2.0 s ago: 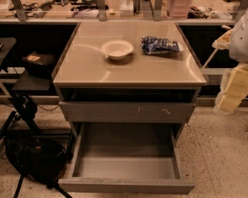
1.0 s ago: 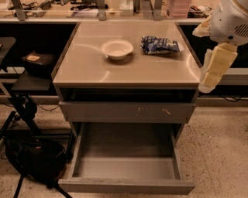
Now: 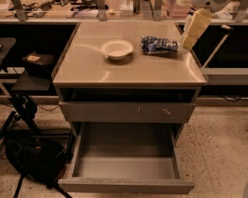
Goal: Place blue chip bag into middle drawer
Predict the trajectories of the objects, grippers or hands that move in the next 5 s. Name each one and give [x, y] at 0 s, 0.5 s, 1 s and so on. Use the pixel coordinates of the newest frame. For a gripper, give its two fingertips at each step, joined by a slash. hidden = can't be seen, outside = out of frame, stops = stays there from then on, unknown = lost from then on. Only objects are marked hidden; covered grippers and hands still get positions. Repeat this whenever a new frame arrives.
robot gripper: [182, 51]/[181, 42] [178, 50]/[178, 40] [172, 46]/[172, 36] [170, 37]/[169, 29] [169, 27]/[168, 20] [171, 29]/[171, 22] [174, 31]/[174, 24] [177, 38]/[175, 31] [168, 55]/[168, 46] [153, 59]/[154, 49] [151, 58]/[152, 48]

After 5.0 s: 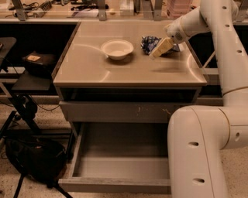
blue chip bag: [161, 46] [161, 46] [161, 46] [161, 46] [161, 46] [161, 45] [162, 43] [162, 43] [162, 43] [164, 38] [175, 55]
robot gripper: [151, 58]/[152, 48] [149, 57]/[151, 47] [148, 56]/[150, 46] [149, 56]/[150, 46] [151, 57]/[152, 47] [153, 54]/[153, 47] [155, 50]/[155, 46] [156, 47]/[156, 44] [158, 44]/[158, 42] [161, 37]/[161, 35] [172, 53]/[172, 50]

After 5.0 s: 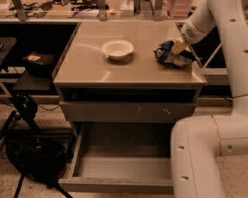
blue chip bag: [175, 55] [179, 57] [175, 52] [168, 44] [162, 38] [156, 34] [143, 18] [152, 10] [172, 9] [167, 9] [170, 39]
robot gripper: [172, 53]/[172, 50] [176, 57]/[176, 54] [172, 52]/[171, 50] [164, 44]/[163, 41] [158, 37]/[157, 35] [153, 32]/[152, 30] [141, 16]/[141, 13] [149, 5]/[149, 3] [167, 0]/[165, 0] [162, 2]/[161, 0] [168, 33]/[167, 29]

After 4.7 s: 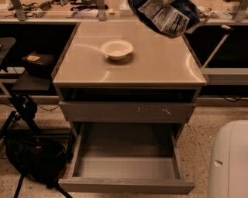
blue chip bag: [166, 12] [172, 53] [175, 80] [175, 98] [171, 113] [166, 127] [164, 134] [163, 139] [163, 150] [158, 151] [153, 152]
robot gripper: [163, 3]/[162, 0] [170, 48]/[169, 44] [174, 77]/[173, 72] [174, 97]/[173, 91] [171, 111]/[170, 107] [167, 126]/[167, 123] [165, 132]/[165, 129] [164, 138]/[164, 135] [163, 150]/[163, 147] [158, 150]/[158, 147] [154, 150]/[154, 147]

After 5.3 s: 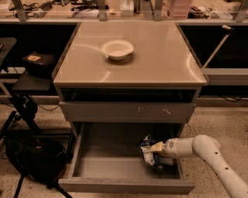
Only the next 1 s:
blue chip bag: [150, 152] [148, 157] [146, 162]
robot gripper: [150, 150]/[151, 147] [147, 146]/[150, 149] [143, 142]/[149, 151]

